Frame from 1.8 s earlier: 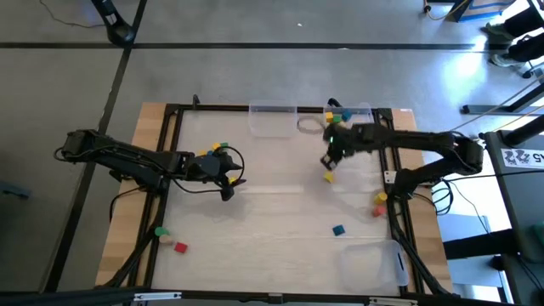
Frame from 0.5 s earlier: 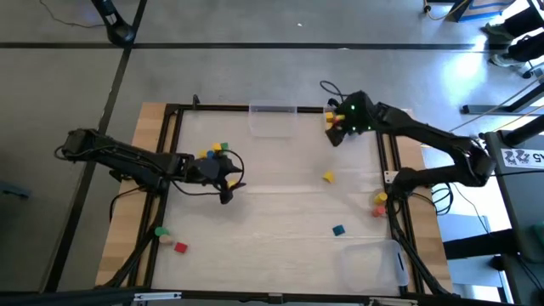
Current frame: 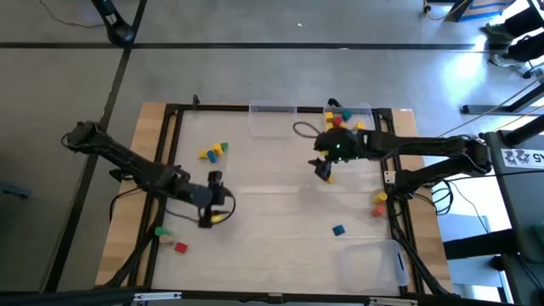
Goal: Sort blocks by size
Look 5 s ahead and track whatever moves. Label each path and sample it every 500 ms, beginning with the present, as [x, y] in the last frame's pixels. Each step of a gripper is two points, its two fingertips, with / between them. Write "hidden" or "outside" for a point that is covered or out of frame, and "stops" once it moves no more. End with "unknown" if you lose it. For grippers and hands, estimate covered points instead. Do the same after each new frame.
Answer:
red cube: [181, 247] hidden hidden hidden hidden [275, 133] [297, 126] [325, 120] [336, 119] stops
robot's left gripper: [233, 197]/[230, 211] [202, 231]/[197, 245] [187, 240]/[182, 254] [187, 240]/[185, 247] [225, 212]/[224, 218] [273, 145]/[274, 152] [299, 123]/[302, 129] [329, 119]/[332, 124] [333, 112]/[336, 117] [333, 111]/[339, 119] [324, 103]/[328, 115]
robot's right gripper: [309, 162]/[314, 150] [309, 166]/[314, 154] [309, 166]/[314, 154] [309, 166]/[314, 154] [312, 165]/[317, 153] [319, 148]/[327, 136] [325, 135]/[334, 123] [335, 129]/[345, 118] [340, 132]/[350, 120] stops

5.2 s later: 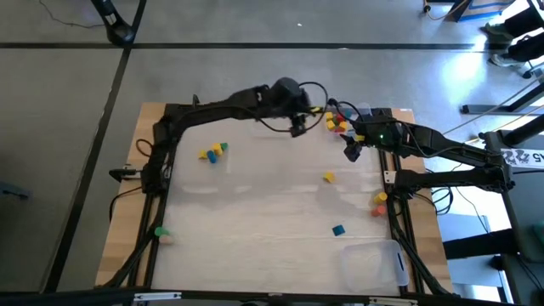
blue oblong block: [212, 156] [212, 156] [212, 156] [212, 156] hidden hidden hidden hidden [253, 130] [260, 116] hidden
robot's left gripper: [304, 101]/[308, 113] [256, 117]/[260, 129] [221, 129]/[229, 138] [207, 139]/[216, 147] [205, 144]/[214, 152] [205, 150]/[215, 156] [209, 153]/[215, 157] [214, 154]/[219, 158] [242, 131]/[246, 136] [257, 109]/[261, 114] [261, 104]/[264, 109]
robot's right gripper: [341, 135]/[351, 123] [338, 134]/[348, 123] [331, 136]/[339, 123] [329, 138]/[337, 126] stops

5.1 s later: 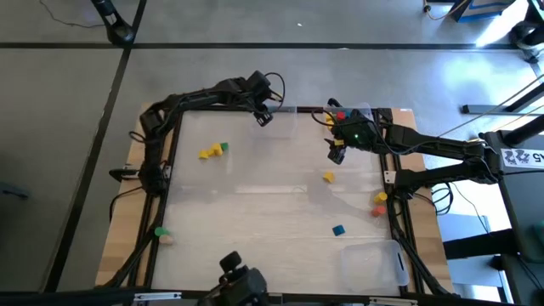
yellow block: [217, 149] [217, 149] [217, 149] [217, 149] [217, 149] hidden hidden hidden hidden [258, 111] hidden
robot's left gripper: [261, 106]/[264, 111] [260, 114]/[263, 118] [259, 111]/[264, 118] [258, 105]/[264, 113] [243, 126]/[247, 136] [222, 143]/[225, 153] [216, 140]/[220, 149] [218, 144]/[221, 152] [221, 138]/[224, 143] [250, 107]/[254, 113] [259, 112]/[263, 118]

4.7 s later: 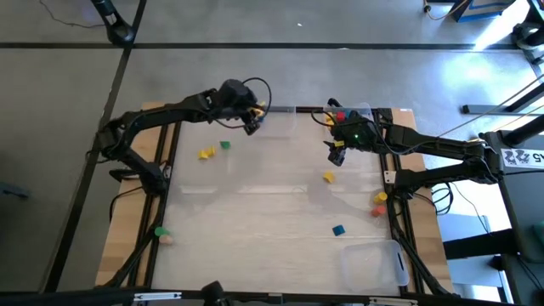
yellow block: [258, 111] hidden hidden hidden hidden hidden [258, 124] stops
robot's left gripper: [255, 106]/[259, 112] [262, 116]/[265, 121] [263, 116]/[266, 122] [258, 119]/[261, 124] [259, 121]/[262, 126] [259, 117]/[264, 125] [251, 124]/[255, 134] [228, 155]/[232, 165] [211, 196]/[212, 206] [189, 223]/[186, 233] [168, 235]/[162, 245]

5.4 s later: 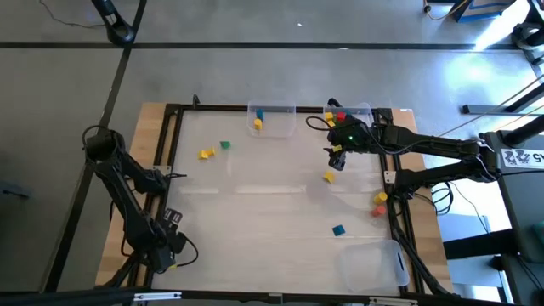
robot's left gripper: [169, 234]/[164, 244] [169, 233]/[165, 240] [179, 229]/[177, 236] [216, 194]/[217, 201] [252, 156]/[253, 162] [270, 151]/[271, 157] [276, 145]/[277, 152] [276, 122]/[279, 128] [274, 111]/[278, 115] stops
robot's right gripper: [325, 149]/[330, 135] [325, 149]/[330, 135] [324, 148]/[330, 135] [313, 143]/[319, 129] [291, 150]/[295, 138] [278, 149]/[278, 148] [277, 154]/[277, 153] [302, 138]/[303, 138] stops

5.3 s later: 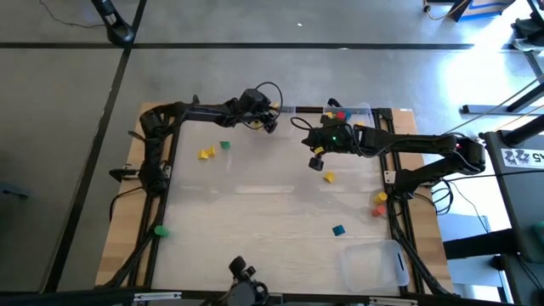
green cylinder: [162, 231] [162, 231] [162, 231] [162, 231] hidden hidden hidden hidden [250, 168] [265, 154] [274, 147]
robot's left gripper: [272, 110]/[277, 116] [263, 110]/[267, 119] [225, 167]/[229, 176] [188, 210]/[191, 221] [165, 224]/[165, 236] [160, 224]/[159, 236] [163, 228]/[162, 234] [211, 207]/[212, 213] [250, 164]/[252, 170] [265, 153]/[266, 159] [274, 143]/[276, 150]
robot's right gripper: [303, 142]/[303, 141] [303, 143]/[304, 142] [303, 144]/[303, 143] [304, 144]/[304, 144] [305, 145]/[305, 145] [305, 145]/[305, 145] [304, 146]/[304, 145] [299, 151]/[299, 150] [276, 158]/[276, 157] [268, 156]/[268, 156] [277, 159]/[277, 159]

